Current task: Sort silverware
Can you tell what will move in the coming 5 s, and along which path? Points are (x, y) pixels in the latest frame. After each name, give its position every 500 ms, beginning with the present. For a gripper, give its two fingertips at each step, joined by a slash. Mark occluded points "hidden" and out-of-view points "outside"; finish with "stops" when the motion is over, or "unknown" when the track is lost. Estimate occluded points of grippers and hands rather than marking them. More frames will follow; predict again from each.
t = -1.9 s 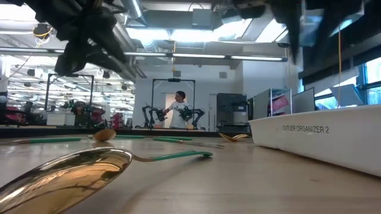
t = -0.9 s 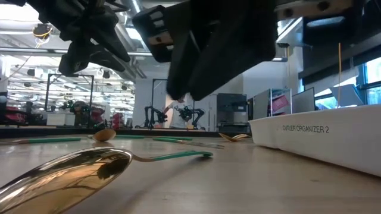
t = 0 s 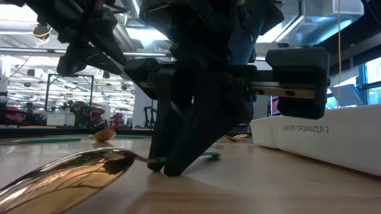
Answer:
gold spoon with green handle: (96, 174) (113, 166) (213, 40) hidden hidden hidden hidden hidden hidden hidden hidden
robot's right gripper: (166, 185)/(154, 179) (178, 157)/(175, 156) (237, 54)/(235, 55) outside/(311, 1) outside outside outside outside (380, 144)/(362, 147) outside/(368, 142) outside/(367, 124)

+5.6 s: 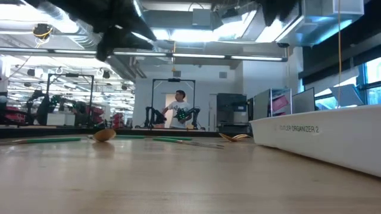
gold spoon with green handle: (246, 137) (246, 137) (246, 137) (246, 137) (246, 137) (246, 137) (267, 106) (321, 47) hidden hidden hidden
robot's left gripper: (154, 48)/(157, 41) (168, 56)/(172, 50) (166, 60)/(170, 54) (165, 62)/(168, 56) (164, 64)/(167, 58) (163, 65)/(167, 58) (159, 70)/(163, 65) (157, 74)/(161, 68) stops
robot's right gripper: (280, 22)/(268, 28) (241, 41)/(241, 42) (250, 105)/(251, 106) (252, 124)/(252, 125) (252, 139)/(252, 138) (252, 140)/(252, 140) (270, 104)/(270, 104) (318, 53)/(318, 53) outside outside outside

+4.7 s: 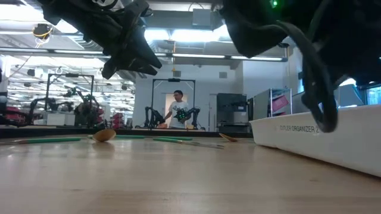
gold spoon with green handle: (230, 138) (230, 138) (230, 138) (230, 138) (230, 138) (230, 138) (230, 138) (230, 138) (228, 138) (225, 138) (239, 119)
robot's left gripper: (157, 73)/(161, 68) (157, 73)/(161, 68) (157, 73)/(161, 68) (164, 64)/(167, 58) (195, 45)/(198, 40) (244, 76)/(247, 73) (247, 116)/(250, 115) (244, 131)/(247, 132) (238, 141)/(240, 142) (234, 147)/(234, 147) (240, 141)/(240, 141)
robot's right gripper: outside outside outside (293, 24)/(278, 35) outside outside outside/(293, 1) (284, 13)/(283, 22) (285, 21)/(284, 31) stops

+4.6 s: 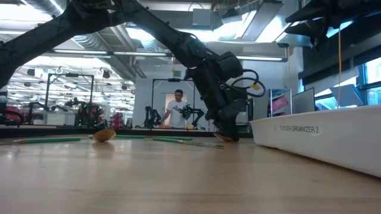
gold spoon with green handle: (225, 138) (242, 114) (259, 90) (280, 73) (319, 86) (358, 99) hidden hidden hidden hidden hidden
robot's left gripper: (232, 148)/(233, 148) (243, 135)/(243, 135) (258, 103)/(258, 103) (278, 65)/(278, 65) (369, 43)/(370, 43) outside outside outside (318, 11)/(325, 3) (169, 31)/(172, 30) (133, 60)/(133, 60)
robot's right gripper: (285, 21)/(284, 31) (285, 21)/(284, 31) (287, 19)/(286, 29) (306, 19)/(301, 28) (310, 15)/(305, 24) (316, 10)/(309, 21) (317, 10)/(309, 21) (325, 10)/(316, 21) (328, 17)/(319, 28) (292, 39)/(289, 49) (242, 39)/(240, 50)

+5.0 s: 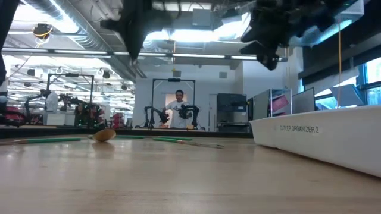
gold knife with green handle: (118, 137) (118, 137) (118, 137) (118, 137) (118, 137) (118, 137) (124, 124) (131, 109) hidden hidden hidden
robot's left gripper: (133, 60)/(133, 60) (111, 112)/(111, 112) (104, 130)/(107, 131) (100, 138)/(102, 140) (100, 142)/(102, 143) (104, 141)/(105, 141) (120, 134)/(121, 133) (143, 114)/(145, 112) (218, 47)/(219, 43) outside outside
robot's right gripper: (242, 39)/(240, 50) (223, 9)/(223, 20) (215, 33)/(217, 42) (211, 44)/(213, 53) (211, 44)/(213, 53) (211, 41)/(213, 51) (218, 23)/(219, 33) (239, 14)/(239, 24) (274, 28)/(273, 35) (288, 40)/(286, 45) (309, 19)/(305, 26)

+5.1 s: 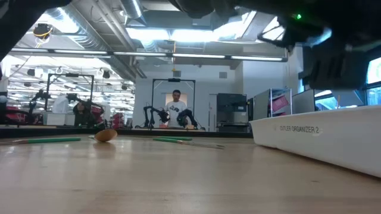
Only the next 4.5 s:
robot's right gripper: (312, 15)/(308, 22) (317, 8)/(313, 16) (317, 8)/(313, 16) (322, 21)/(320, 29) (320, 23)/(318, 29) (320, 22)/(318, 29) (320, 21)/(317, 28) (312, 24)/(309, 32) (307, 19)/(304, 27) (287, 17)/(287, 26)

